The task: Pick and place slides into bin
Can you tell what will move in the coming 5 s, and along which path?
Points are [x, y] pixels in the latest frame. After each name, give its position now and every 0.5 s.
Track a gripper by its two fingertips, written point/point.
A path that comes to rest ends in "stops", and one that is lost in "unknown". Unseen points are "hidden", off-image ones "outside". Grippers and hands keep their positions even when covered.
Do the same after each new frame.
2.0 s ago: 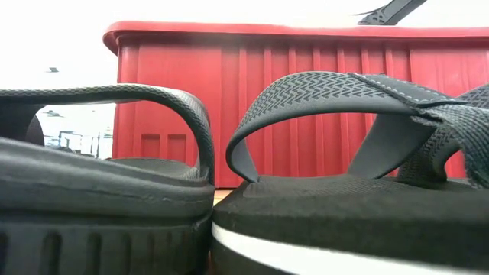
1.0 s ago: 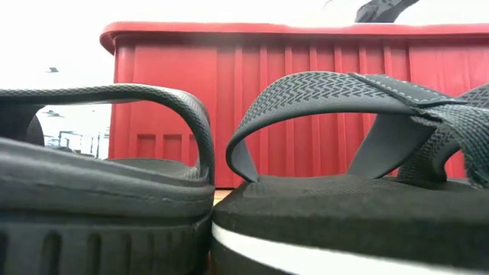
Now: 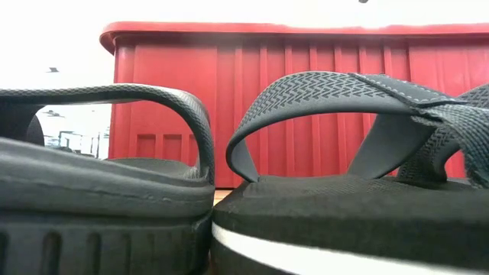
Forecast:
left gripper: outside outside outside outside outside [336, 12]/[329, 9] [366, 19]/[329, 17] [414, 30]/[329, 31] [438, 32]/[331, 35] [451, 18]/[337, 29] [473, 27]/[357, 40]
right gripper: [361, 2]/[365, 2] [364, 2]/[368, 2] outside outside outside outside outside [424, 38]/[443, 38] [424, 38]/[443, 38] [418, 37]/[438, 37] [409, 34]/[432, 34]

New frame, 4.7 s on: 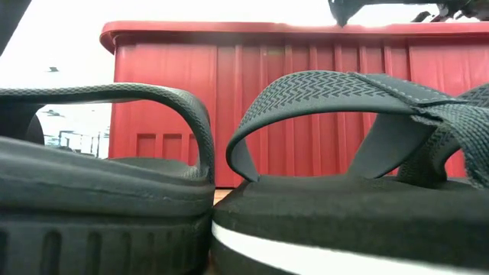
black flip-flop with grey straps: [437, 172] [437, 172] [434, 167] [429, 161] [425, 154] hidden hidden [248, 9] hidden hidden hidden
left gripper: [462, 2]/[342, 23] [482, 49]/[370, 55] [487, 61]/[384, 64] [487, 56]/[390, 62] [487, 50]/[396, 60] outside outside outside [241, 65]/[248, 65] [243, 85]/[251, 85] [239, 113]/[247, 113]
right gripper: [409, 34]/[432, 34] [409, 34]/[432, 34] [409, 34]/[432, 34] [409, 34]/[432, 34] [409, 34]/[432, 34] [409, 34]/[432, 34] [409, 34]/[432, 34] [409, 34]/[432, 34] [409, 34]/[430, 34] [409, 37]/[429, 37] [414, 43]/[433, 43]

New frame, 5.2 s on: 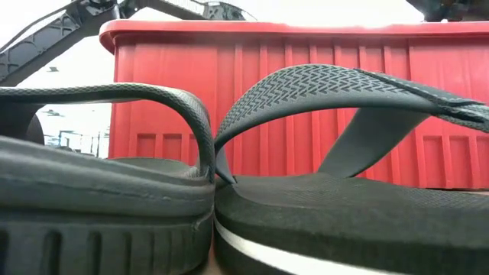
left gripper: [237, 122]/[244, 122] [227, 138]/[240, 138] [220, 138]/[246, 138] [215, 128]/[251, 128] [214, 115]/[252, 115] outside outside [205, 0]/[210, 2] [218, 0]/[238, 21] [229, 45]/[262, 76] [241, 90]/[285, 131]

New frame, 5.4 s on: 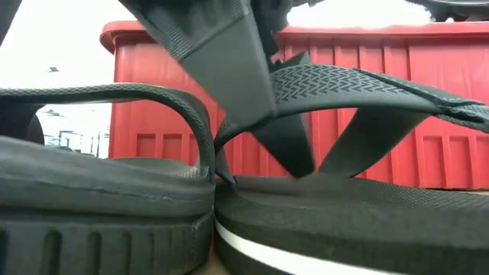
black slide sandal: [101, 187] [93, 130] [99, 180] stops
black flip-flop with grey straps: [353, 189] [355, 111] [189, 27] [193, 12] [235, 11] hidden hidden hidden hidden hidden hidden
left gripper: [251, 126]/[303, 176] [199, 57]/[225, 34] outside outside outside [214, 73]/[223, 73] [210, 86]/[219, 86] [200, 107]/[209, 107] [197, 107]/[212, 107] [191, 107]/[218, 107] [186, 106]/[218, 106]
right gripper: [420, 42]/[439, 42] [420, 42]/[439, 42] [420, 46]/[439, 46] [420, 43]/[439, 43] [420, 43]/[439, 43] [420, 45]/[439, 45] [420, 48]/[439, 48] [420, 53]/[439, 53] stops

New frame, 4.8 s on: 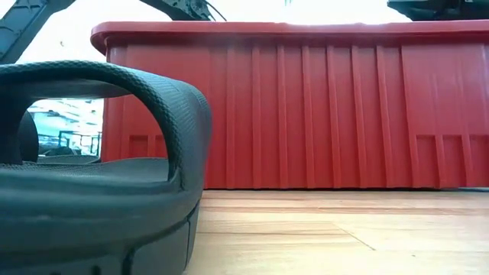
left gripper: [187, 111]/[218, 111] [183, 99]/[218, 99] [202, 84]/[237, 84] [187, 107]/[218, 107] [182, 102]/[213, 102] [176, 106]/[205, 106] [169, 121]/[195, 121] [163, 130]/[191, 130] [160, 130]/[191, 130] [163, 97]/[194, 97] [186, 37]/[213, 39]

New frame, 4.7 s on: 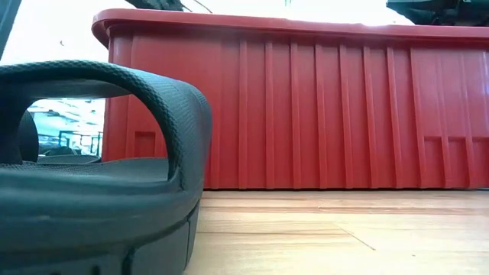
left gripper: [164, 84]/[195, 84] [200, 6]/[225, 8] outside outside [143, 13]/[149, 11] [173, 30]/[166, 27] [192, 29]/[181, 28] [187, 10]/[184, 7] [177, 7]/[174, 4] [172, 14]/[170, 10] [171, 21]/[178, 20]
right gripper: [420, 53]/[439, 53] [420, 53]/[439, 53] [416, 31]/[428, 31] [436, 16]/[447, 21] [439, 23]/[458, 27] [449, 17]/[476, 24] outside [480, 7]/[487, 5] [481, 11]/[487, 10] [479, 25]/[487, 27] [479, 30]/[487, 30]

